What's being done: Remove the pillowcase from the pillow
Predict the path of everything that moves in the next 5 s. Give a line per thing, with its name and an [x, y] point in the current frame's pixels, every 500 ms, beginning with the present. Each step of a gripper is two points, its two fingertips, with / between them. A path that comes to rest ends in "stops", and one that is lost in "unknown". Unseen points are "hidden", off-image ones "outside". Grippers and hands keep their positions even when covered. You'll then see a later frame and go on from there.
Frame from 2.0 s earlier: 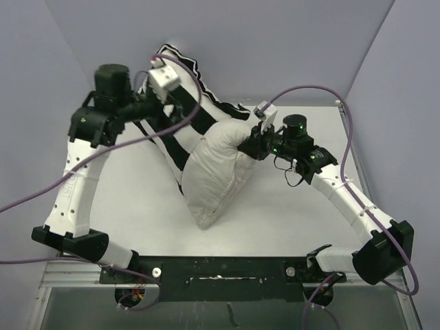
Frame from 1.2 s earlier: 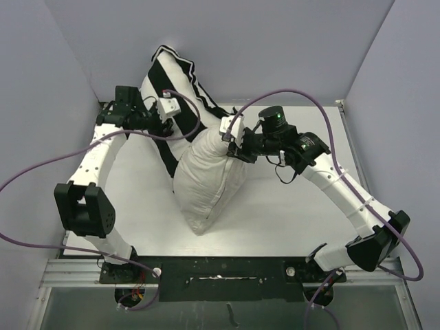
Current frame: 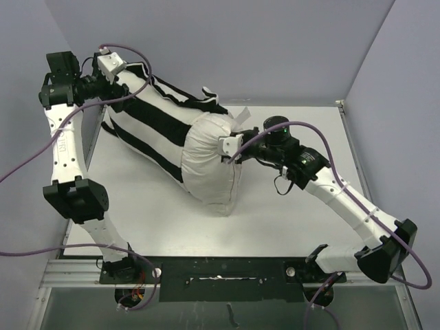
white pillow: [177, 138] [180, 148] [183, 158] [184, 154] [189, 153] [195, 153] [215, 160] [227, 163] [221, 157] [216, 152] [210, 148]
black and white striped pillowcase: [157, 120] [159, 131] [164, 142] [161, 138] [167, 147] [174, 156] [195, 168] [208, 173] [204, 168] [199, 163] [189, 158]
robot's left gripper: [121, 80]/[137, 99] [139, 74]/[148, 100] [173, 96]/[172, 108] [165, 107]/[165, 108] [118, 113]/[119, 114] [111, 107]/[111, 108] [139, 110]/[146, 132] [178, 153]/[177, 177] [148, 103]/[159, 126] [196, 135]/[198, 163] [189, 135]/[192, 160]
robot's right gripper: [226, 137]/[226, 134] [228, 164]/[228, 161] [223, 173]/[223, 171] [238, 152]/[238, 149] [237, 135]/[238, 132] [276, 125]/[278, 124] [285, 114]/[287, 113] [278, 113]/[298, 112] [276, 128]/[294, 129] [262, 137]/[280, 139] [283, 144]/[300, 151]

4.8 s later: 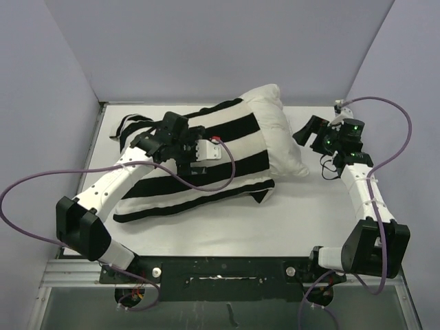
white pillow: [214, 150] [203, 145] [194, 141] [194, 140] [195, 139] [195, 139] [197, 138] [199, 137] [203, 137] [210, 140] [202, 146]
black and white striped pillowcase: [192, 161] [183, 154] [175, 148] [176, 147] [178, 144] [179, 143] [180, 143] [183, 141] [183, 141] [187, 142] [179, 141]
robot's left gripper: [195, 144]/[196, 169] [192, 140]/[194, 166] [204, 186]/[198, 211] [204, 178]/[195, 199] [197, 169]/[196, 174] [186, 163]/[186, 178] [193, 162]/[192, 182] [196, 166]/[196, 166] [181, 166]/[181, 166] [169, 175]/[169, 175] [158, 174]/[159, 174]
robot's right gripper: [292, 136]/[311, 142] [267, 149]/[278, 157] [263, 153]/[264, 154] [266, 157]/[268, 158] [267, 157]/[268, 158] [268, 158]/[269, 159] [269, 158]/[270, 159] [270, 157]/[272, 158] [280, 155]/[281, 157] [292, 159]/[293, 160] [300, 129]/[312, 144]

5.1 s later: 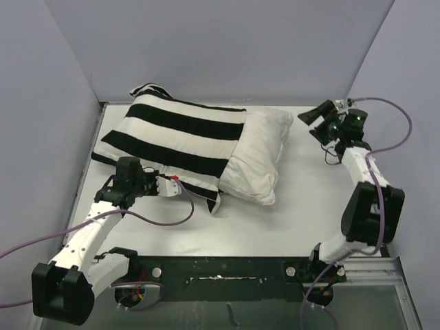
white pillow: [198, 147] [188, 146] [182, 144] [189, 151] [187, 154] [184, 157] [185, 157] [199, 155] [224, 153] [225, 151] [223, 148]
black and white striped pillowcase: [175, 141] [166, 142] [157, 148] [159, 158] [159, 160] [157, 162] [160, 164] [169, 164] [197, 158] [196, 152] [196, 145]
robot's left gripper: [157, 178]/[157, 179] [157, 186]/[158, 188] [162, 116]/[171, 141] [144, 94]/[154, 115] [156, 104]/[162, 124] [163, 121]/[163, 121] [160, 120]/[160, 120] [156, 118]/[157, 119] [130, 99]/[144, 117] [174, 165]/[175, 192] [190, 192]/[180, 213]
robot's right gripper: [298, 117]/[309, 131] [253, 113]/[265, 123] [238, 92]/[238, 91] [235, 109]/[235, 106] [223, 128]/[223, 125] [222, 131]/[222, 129] [256, 122]/[257, 120] [281, 115]/[282, 114] [296, 108]/[297, 108] [295, 115]/[297, 115] [297, 122]/[298, 122]

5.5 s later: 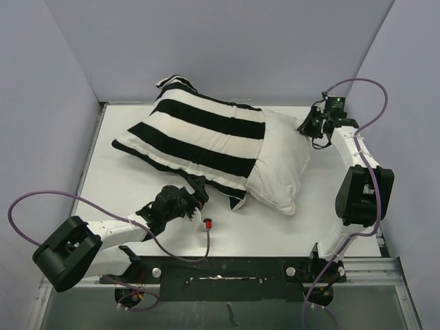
white pillow: [221, 145] [221, 145] [221, 146] [219, 146] [213, 146] [213, 148] [208, 146] [195, 139] [192, 139] [195, 139] [199, 139]
black and white striped pillowcase: [197, 138] [197, 138] [196, 139] [193, 138] [187, 137] [186, 138] [183, 139] [170, 146] [166, 148] [168, 146] [170, 145]
robot's left gripper: [205, 178]/[198, 194] [197, 171]/[195, 180] [199, 170]/[197, 180] [195, 170]/[195, 170] [172, 171]/[172, 172] [177, 168]/[177, 168] [178, 172]/[179, 173] [184, 177]/[184, 178] [184, 179]/[184, 179] [182, 178]/[182, 179] [167, 175]/[167, 175]
robot's right gripper: [297, 131]/[299, 132] [297, 131]/[299, 132] [297, 131]/[299, 131] [298, 130]/[299, 130] [294, 130]/[297, 132] [296, 151]/[317, 160] [254, 180]/[272, 186] [259, 133]/[276, 139] [258, 155]/[274, 161] [260, 155]/[261, 156] [276, 153]/[277, 154]

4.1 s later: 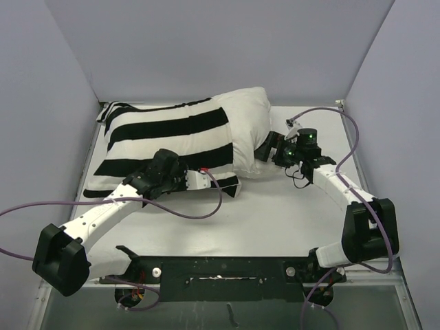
white pillow: [192, 140] [196, 139] [200, 139] [205, 139] [214, 138] [221, 138] [222, 143] [223, 146] [220, 145] [208, 145] [202, 146]
black and white striped pillowcase: [166, 148] [168, 146] [171, 144] [175, 144] [182, 143] [187, 144] [187, 149] [187, 153] [182, 155] [169, 162] [163, 165]
robot's left gripper: [184, 179]/[184, 179] [179, 177]/[179, 178] [164, 175]/[164, 175] [158, 172]/[158, 173] [148, 154]/[154, 177] [168, 111]/[180, 129] [182, 140]/[186, 150] [182, 156]/[183, 159] [179, 151]/[184, 168] [154, 110]/[169, 125] [142, 108]/[158, 118]
robot's right gripper: [252, 155]/[268, 159] [263, 154]/[264, 154] [278, 154]/[280, 155] [291, 158]/[292, 160] [301, 135]/[315, 147] [302, 83]/[321, 94] [274, 103]/[293, 109] [262, 101]/[281, 105] [253, 97]/[254, 97] [238, 96]/[239, 94] [242, 100]/[243, 99]

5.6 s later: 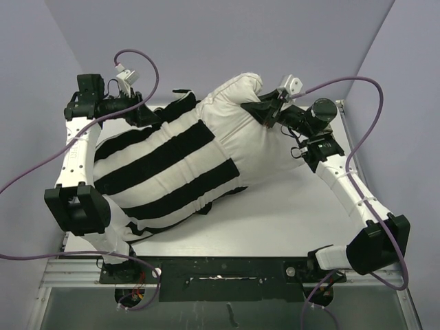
white pillow: [201, 147] [204, 147] [205, 151] [245, 156] [240, 144] [239, 143] [239, 143] [238, 143] [238, 144] [246, 153] [242, 157]
black and white striped pillowcase: [163, 166] [167, 165] [166, 168] [204, 166] [200, 162] [199, 162] [200, 163] [200, 163] [199, 163] [199, 165] [192, 166]
robot's left gripper: [157, 116]/[161, 119] [156, 124]/[157, 124] [142, 124]/[142, 125] [108, 115]/[126, 130] [113, 121]/[126, 137] [114, 132]/[123, 150] [132, 141]/[140, 162] [125, 141]/[136, 159] [126, 148]/[127, 149] [109, 149]/[109, 149] [89, 156]/[90, 157]
robot's right gripper: [241, 103]/[242, 101] [251, 104]/[253, 102] [267, 112]/[269, 110] [307, 111]/[309, 111] [293, 96]/[295, 95] [289, 95]/[291, 93] [289, 95]/[291, 94] [286, 95]/[288, 94] [287, 95]/[289, 93] [309, 109]/[311, 108] [313, 118]/[315, 118]

